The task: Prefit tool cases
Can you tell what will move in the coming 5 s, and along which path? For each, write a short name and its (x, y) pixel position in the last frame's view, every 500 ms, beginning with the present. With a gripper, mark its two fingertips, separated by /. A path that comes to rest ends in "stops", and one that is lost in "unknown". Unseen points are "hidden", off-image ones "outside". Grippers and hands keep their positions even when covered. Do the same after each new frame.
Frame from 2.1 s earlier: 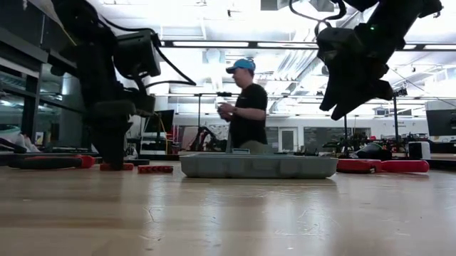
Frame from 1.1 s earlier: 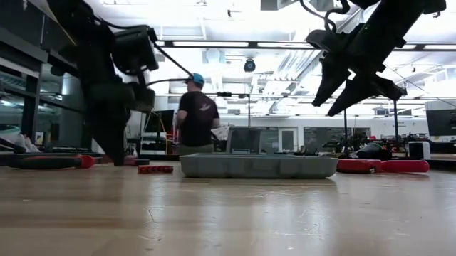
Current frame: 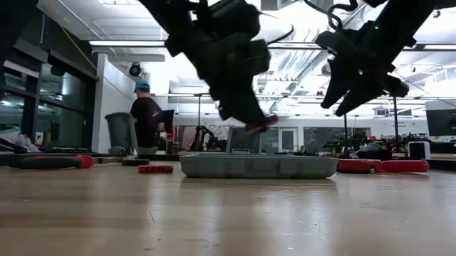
gray plastic tool case: (259, 166) (259, 166) (256, 166) (248, 166) (242, 166) (238, 166) (237, 166) (237, 166) (237, 166) (237, 167) (243, 167)
red bit holder: (261, 124) (272, 136) (264, 148) (253, 155) (248, 157) (245, 158) hidden hidden hidden hidden hidden
robot's left gripper: (265, 128)/(266, 123) (276, 139)/(277, 136) (266, 155)/(267, 152) (256, 160)/(256, 158) (251, 162)/(252, 161) (247, 165)/(246, 164) (243, 167)/(241, 165) (234, 141)/(233, 135) (187, 149)/(186, 144) (187, 155)/(185, 149) (196, 163)/(195, 154)
robot's right gripper: (326, 109)/(337, 115) (326, 125)/(338, 134) (322, 124)/(333, 133) (294, 127)/(304, 139) (269, 143)/(275, 149) (264, 143)/(264, 143) (260, 147)/(260, 147) (260, 146)/(260, 146) (259, 145)/(259, 145) (259, 143)/(259, 143) (266, 148)/(266, 148)

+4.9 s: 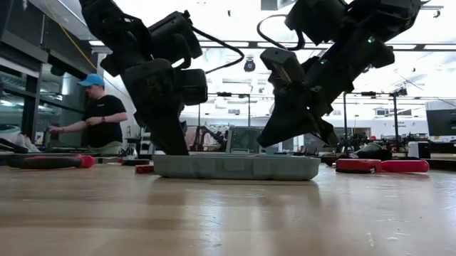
gray plastic tool case: (237, 167) (259, 167) (263, 168) (264, 168) (257, 168) (262, 168) (265, 168) stops
robot's left gripper: (188, 167)/(187, 159) (218, 166)/(219, 158) (220, 167)/(221, 159) (221, 167)/(221, 160) (221, 166)/(222, 159) (247, 128)/(248, 119) (251, 162)/(252, 160) (246, 173)/(247, 172) (244, 174)/(245, 172) (249, 170)/(250, 168) (249, 170)/(250, 168)
robot's right gripper: (261, 145)/(261, 145) (269, 149)/(269, 149) (276, 154)/(276, 154) (280, 163)/(280, 163) (276, 178)/(276, 178) (274, 160)/(274, 160) (279, 164)/(279, 164) (287, 178)/(287, 178) (277, 174)/(277, 174) (276, 161)/(276, 161) (278, 181)/(278, 181)

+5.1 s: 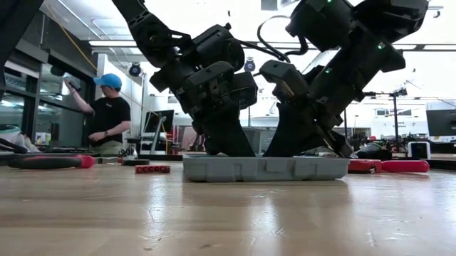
gray plastic tool case: (266, 168) (263, 166) (263, 166) (261, 167) (261, 167) (264, 167) (268, 167) (275, 166) (287, 166) (295, 166) (295, 166)
robot's left gripper: (250, 170)/(250, 168) (247, 150)/(247, 147) (230, 72)/(230, 69) (230, 66)/(230, 63) (230, 68)/(230, 65) (230, 70)/(230, 67) (188, 118)/(188, 115) (188, 175)/(188, 174) (199, 155)/(199, 154) (159, 139)/(158, 138) (144, 169)/(144, 169)
robot's right gripper: (279, 184)/(279, 184) (268, 159)/(268, 159) (219, 107)/(219, 107) (202, 97)/(202, 97) (206, 118)/(206, 118) (207, 109)/(207, 109) (278, 119)/(278, 119) (305, 148)/(305, 148) (302, 146)/(302, 146) (293, 134)/(293, 134) (293, 135)/(293, 135)

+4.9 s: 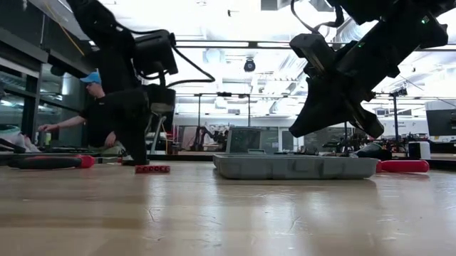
red bit holder: (152, 169) (155, 170) (155, 170) (156, 169) (147, 168) (139, 167) (140, 169) (146, 169) (158, 168) stops
robot's left gripper: (145, 168)/(145, 168) (146, 162)/(145, 161) (182, 138)/(181, 136) (175, 170)/(174, 169) (158, 167)/(157, 166) (147, 164)/(146, 163) (127, 163)/(125, 162) (140, 170)/(138, 169) (157, 157)/(156, 156) (162, 154)/(159, 151) (157, 171)/(151, 166)
robot's right gripper: (293, 135)/(293, 135) (293, 135)/(293, 135) (294, 134)/(294, 134) (293, 134)/(293, 134) (293, 134)/(293, 134) (294, 135)/(294, 135) (295, 136)/(295, 136) (299, 137)/(299, 137) (299, 137)/(299, 137) (300, 138)/(300, 138) (302, 140)/(302, 140)

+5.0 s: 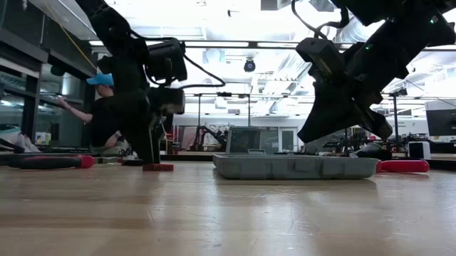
red bit holder: (158, 168) (159, 167) (160, 167) (156, 165) (161, 157) (198, 129) (238, 110) (249, 138) (243, 149) (240, 153) (236, 156)
robot's left gripper: (157, 171)/(151, 166) (155, 180)/(150, 181) (153, 181)/(151, 181) (155, 169)/(154, 169) (158, 163)/(157, 162) (201, 127)/(201, 123) (239, 117)/(240, 112) (248, 149)/(251, 145) (244, 153)/(245, 151) (243, 159)/(244, 158) (234, 168)/(234, 166)
robot's right gripper: (302, 140)/(302, 140) (300, 141)/(300, 141) (300, 141)/(300, 141) (300, 141)/(300, 141) (296, 127)/(296, 127) (296, 127)/(296, 127) (287, 128)/(287, 128) (288, 130)/(288, 130) (282, 124)/(282, 124) (280, 122)/(280, 122) (272, 123)/(272, 123)

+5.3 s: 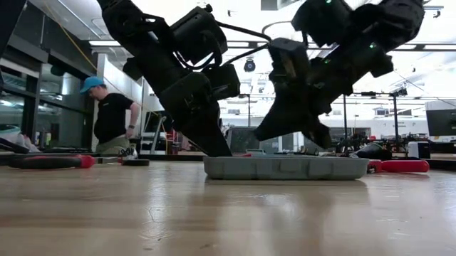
gray plastic tool case: (286, 167) (289, 167) (293, 167) (296, 167) (298, 167) stops
robot's left gripper: (232, 169)/(232, 168) (231, 170)/(231, 169) (234, 164)/(235, 162) (243, 143)/(245, 136) (226, 86)/(227, 74) (210, 90)/(210, 81) (210, 99)/(212, 94) (210, 98)/(211, 93) (209, 99)/(211, 93) (210, 107)/(211, 102) (202, 114)/(202, 109)
robot's right gripper: (257, 137)/(257, 137) (243, 155)/(243, 155) (249, 165)/(249, 165) (261, 183)/(261, 183) (252, 160)/(252, 160) (257, 44)/(257, 44) (353, 92)/(353, 92) (387, 156)/(393, 158) (393, 151)/(408, 152) (395, 153)/(412, 153) (399, 182)/(415, 179)

